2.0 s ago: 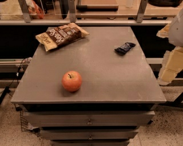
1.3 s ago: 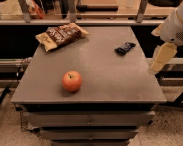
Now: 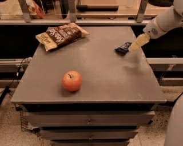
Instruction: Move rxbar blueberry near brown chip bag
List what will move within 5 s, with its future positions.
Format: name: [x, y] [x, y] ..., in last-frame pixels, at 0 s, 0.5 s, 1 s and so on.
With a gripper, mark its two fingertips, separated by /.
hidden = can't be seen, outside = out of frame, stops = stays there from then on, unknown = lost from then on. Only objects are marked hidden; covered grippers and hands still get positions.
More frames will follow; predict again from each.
dark blue rxbar blueberry: [125, 48] [125, 48] [124, 48] [124, 47] [124, 46] [123, 46] [120, 47] stops
robot gripper with yellow fingers: [130, 50]/[143, 31] [125, 52]/[137, 35] [121, 53]/[132, 40] [120, 52]/[126, 44] [121, 50]/[124, 46] [122, 49]/[124, 45] [124, 45]/[123, 42] [122, 43]/[120, 40] [120, 42]/[119, 39] [123, 43]/[121, 40] [120, 48]/[124, 37]

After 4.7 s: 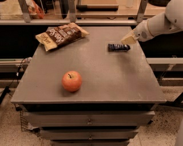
dark blue rxbar blueberry: [119, 48] [119, 48] [119, 48] [119, 48] [118, 48] [117, 48] [116, 49] [117, 43] [118, 30] [115, 24] [101, 30]
robot gripper with yellow fingers: [123, 44]/[121, 41] [118, 51]/[126, 35] [117, 55]/[127, 35] [116, 56]/[125, 39] [116, 54]/[122, 43] [116, 52]/[119, 45] [117, 52]/[118, 46] [117, 46]/[119, 41] [120, 33]/[121, 28] [117, 28]/[118, 23] [103, 34]/[104, 29]

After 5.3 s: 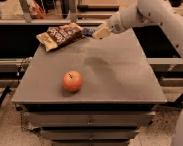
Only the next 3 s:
dark blue rxbar blueberry: [92, 34] [83, 38] [76, 41] [76, 41] [78, 41] [80, 44] [80, 44]
robot gripper with yellow fingers: [94, 37]/[95, 32] [85, 42]/[86, 37] [78, 44]/[79, 40] [77, 43]/[78, 39] [77, 42]/[78, 38] [79, 44]/[90, 32] [92, 41]/[107, 28]

